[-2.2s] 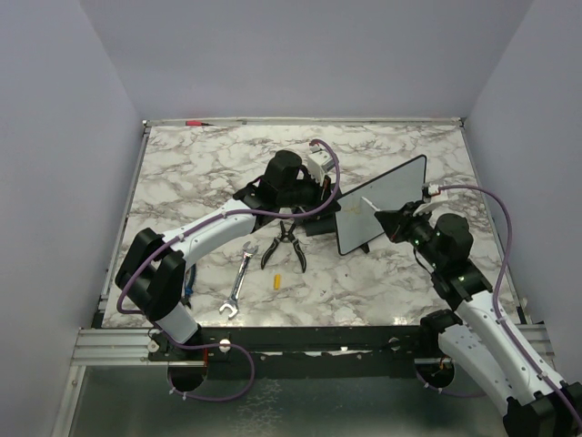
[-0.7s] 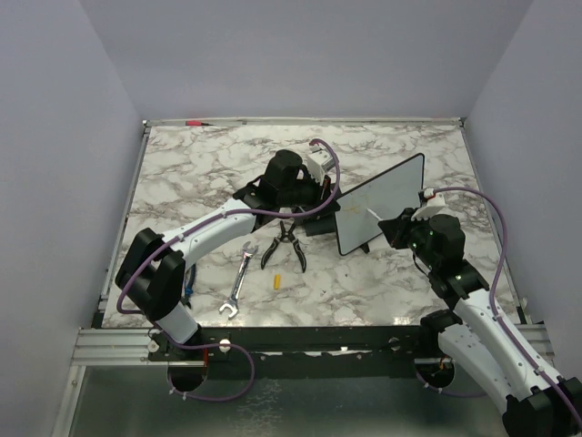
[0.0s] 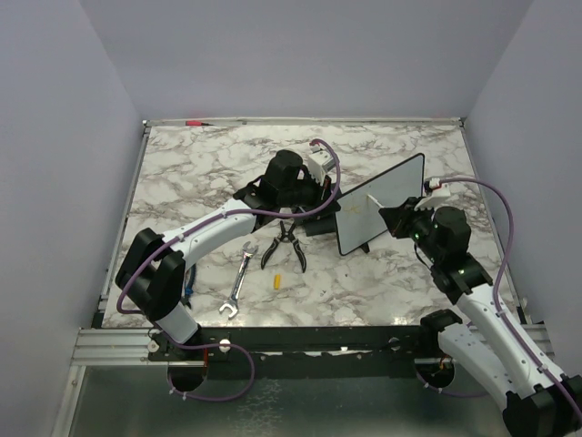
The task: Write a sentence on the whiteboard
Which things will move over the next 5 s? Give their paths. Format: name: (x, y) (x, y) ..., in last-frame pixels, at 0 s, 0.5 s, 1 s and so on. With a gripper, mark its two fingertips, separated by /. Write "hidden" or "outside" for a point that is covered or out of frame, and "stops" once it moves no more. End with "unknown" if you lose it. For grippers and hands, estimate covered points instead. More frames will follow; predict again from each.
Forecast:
robot's right gripper: (383, 209)/(384, 209) (386, 207)/(387, 207) (394, 205)/(395, 205) (390, 210)/(391, 210) (385, 211)/(386, 211) (386, 216)/(387, 216) (389, 215)/(390, 215) (389, 212)/(390, 212) stops

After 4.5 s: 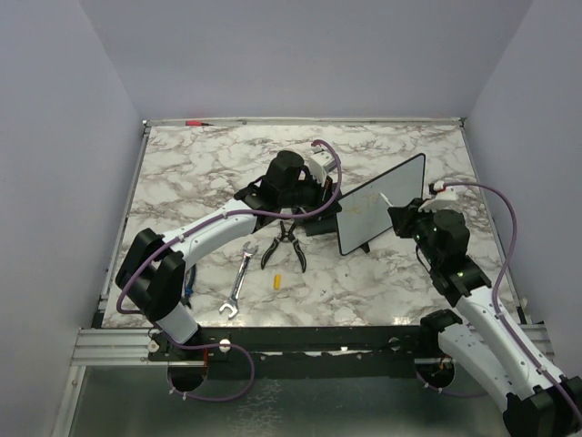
white marker pen: (390, 205) (390, 209) (389, 210) (390, 206) (391, 203) (393, 204) (394, 206) (397, 204) stops

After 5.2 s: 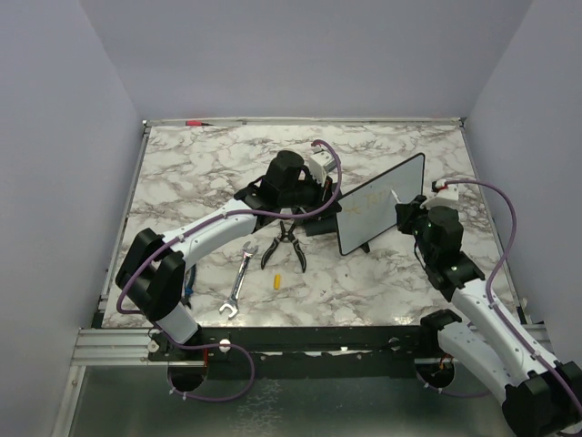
white marker pen: (398, 201) (399, 200) (400, 200) (397, 208) (395, 209) (403, 204) (404, 193) (406, 191) (406, 188) (403, 192) (404, 200)
robot's right gripper: (399, 205)/(400, 205) (401, 201)/(402, 201) (400, 203)/(401, 203) (397, 214)/(398, 215) (399, 212)/(400, 212) (405, 207)/(406, 208) (405, 197)/(406, 197) (408, 196)/(409, 196) (406, 191)/(407, 191) (403, 197)/(404, 197) (403, 205)/(404, 205)

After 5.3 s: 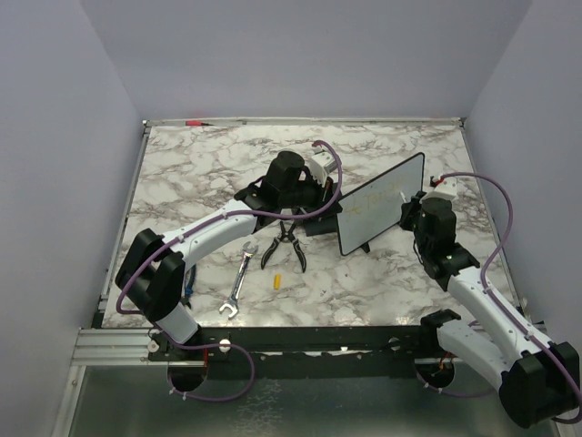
white marker pen: (405, 200) (408, 196) (414, 189) (411, 187) (413, 189) (411, 194) (411, 191) (414, 184) (416, 180) (419, 189) (408, 206)
robot's right gripper: (406, 205)/(407, 205) (413, 199)/(415, 199) (416, 193)/(417, 193) (412, 191)/(413, 191) (412, 191)/(414, 191) (411, 198)/(412, 198) (411, 195)/(412, 195) (413, 187)/(414, 187) (416, 184)/(417, 185) (421, 191)/(422, 191) (411, 207)/(413, 207)

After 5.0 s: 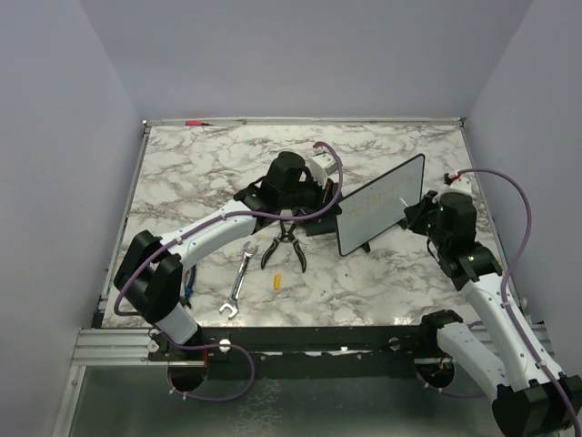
white marker pen: (407, 208) (379, 231) (371, 241) (365, 245) (363, 245) (366, 242) (366, 242) (363, 244) (364, 246) (370, 242) (372, 241)
robot's right gripper: (410, 209)/(411, 210) (381, 233)/(381, 234) (370, 251)/(371, 251) (366, 247)/(367, 247) (366, 246)/(367, 246) (369, 244)/(370, 244) (367, 245)/(368, 245) (365, 246)/(365, 246) (366, 249)/(366, 249) (372, 245)/(372, 245) (374, 244)/(375, 244)

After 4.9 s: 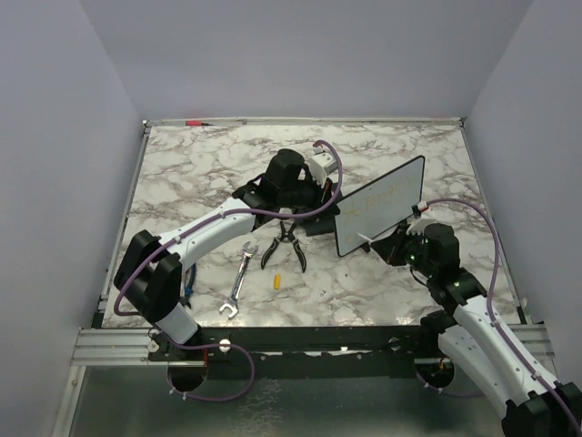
robot's right gripper: (373, 244)/(374, 244) (373, 241)/(374, 241) (371, 243)/(372, 243) (371, 247)/(372, 247) (375, 242)/(376, 242) (375, 242)/(375, 242) (376, 245)/(377, 245) (383, 236)/(384, 236) (383, 238)/(384, 238) (382, 236)/(382, 236) (378, 238)/(379, 238)

